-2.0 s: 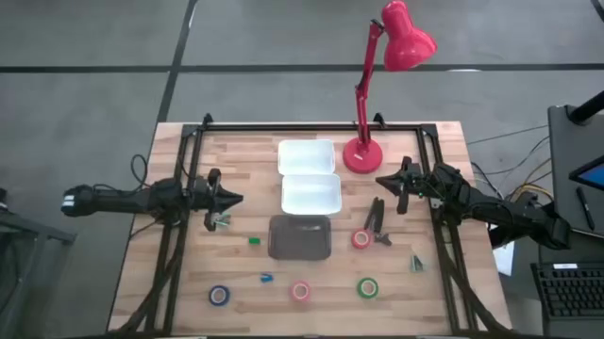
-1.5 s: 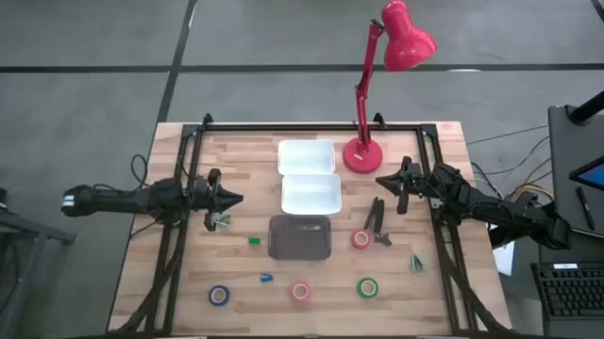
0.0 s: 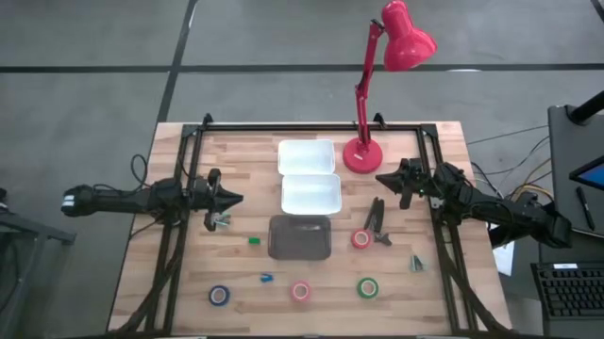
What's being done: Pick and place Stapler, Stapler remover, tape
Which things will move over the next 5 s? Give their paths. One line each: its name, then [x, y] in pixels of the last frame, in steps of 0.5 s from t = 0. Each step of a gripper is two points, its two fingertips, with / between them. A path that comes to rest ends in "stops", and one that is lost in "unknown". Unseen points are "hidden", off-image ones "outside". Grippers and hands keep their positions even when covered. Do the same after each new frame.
red tape roll: [361, 239] [361, 239] [361, 239] [361, 239] [361, 239] hidden hidden hidden hidden [314, 187] [317, 157]
robot's right gripper: [375, 178]/[375, 178] [373, 213]/[373, 213] [367, 232]/[367, 232] [357, 247]/[359, 238] [357, 251]/[358, 242] [358, 249]/[360, 241] [360, 249]/[360, 245] [351, 250]/[352, 248] [327, 234]/[327, 232] [313, 196]/[313, 193] [313, 163]/[314, 162]

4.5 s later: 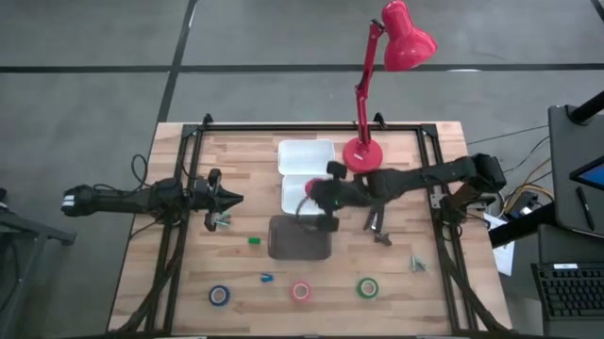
red tape roll: [314, 187] [317, 157] [321, 156] hidden hidden [316, 168] stops
robot's right gripper: [313, 196]/[313, 193] [313, 163]/[314, 162] [315, 161]/[317, 159] [314, 165]/[316, 163] [314, 166]/[317, 162] [312, 172]/[315, 166] [307, 213]/[308, 206] [318, 252]/[317, 245] [351, 267]/[351, 259] [370, 279]/[371, 272] [369, 286]/[370, 274]

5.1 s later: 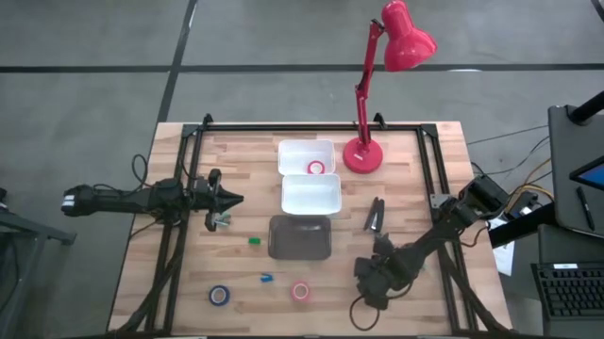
green tape roll: hidden hidden hidden hidden hidden [316, 144] hidden hidden hidden [322, 158] [322, 158]
robot's right gripper: [370, 285]/[372, 273] [372, 280]/[373, 274] [359, 274]/[359, 272] [354, 239]/[355, 236] [329, 189]/[329, 186] [317, 149]/[317, 146] [320, 150]/[321, 148] [323, 156]/[324, 154] [322, 157]/[324, 151] [330, 153]/[334, 145] [330, 171]/[333, 162]

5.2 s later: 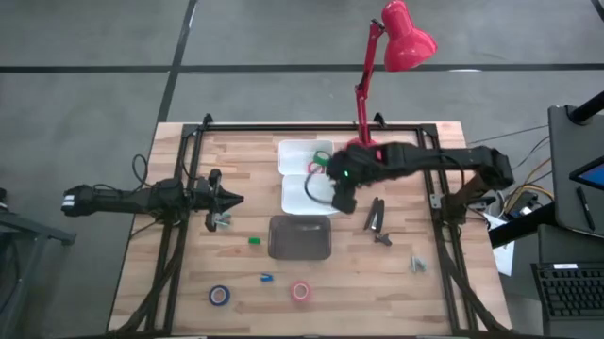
robot's right gripper: [333, 187]/[335, 179] [317, 234]/[317, 226] [302, 266]/[300, 258] [301, 283]/[299, 277] [305, 292]/[303, 284] [302, 302]/[299, 290] [291, 313]/[289, 302] [292, 306]/[291, 294] [298, 308]/[298, 297] [299, 303]/[299, 301] [290, 298]/[290, 296]

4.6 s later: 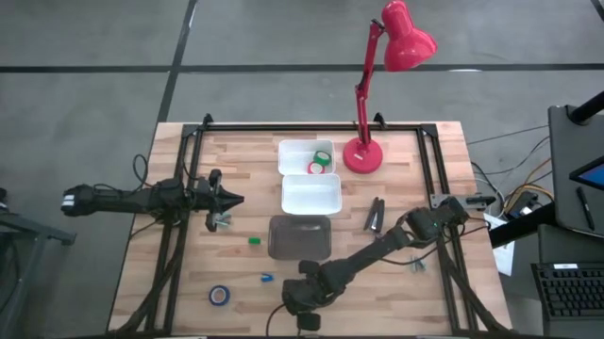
pink tape roll: hidden hidden hidden [294, 192] hidden hidden hidden [322, 160] stops
robot's right gripper: [299, 303]/[299, 301] [290, 292]/[289, 290] [288, 234]/[288, 232] [300, 184]/[300, 182] [311, 163]/[312, 162] [317, 162]/[318, 160] [316, 164]/[320, 157] [323, 173]/[328, 164] [351, 216]/[357, 208] [364, 223]/[372, 214] [375, 210]/[385, 205]

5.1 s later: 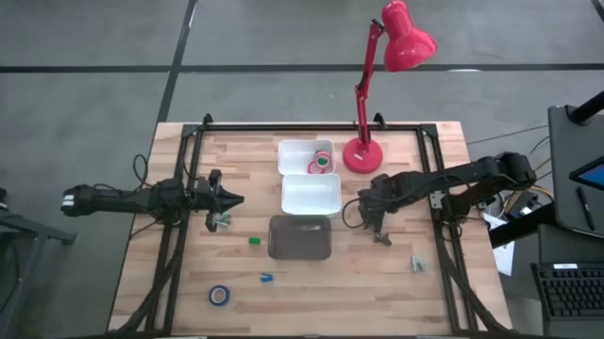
black stapler: [375, 215] [375, 215] [375, 215] [375, 216] [374, 218] [372, 215] [354, 195] [318, 180] [316, 188] [316, 188] [313, 192]
robot's right gripper: [377, 210]/[387, 205] [364, 209]/[373, 206] [360, 217]/[370, 213] [360, 222]/[370, 219] [363, 226]/[372, 223] [367, 224]/[368, 223] [360, 206]/[361, 206] [314, 186]/[315, 185] [322, 196]/[322, 195] [320, 194]/[321, 193] [315, 197]/[316, 196]

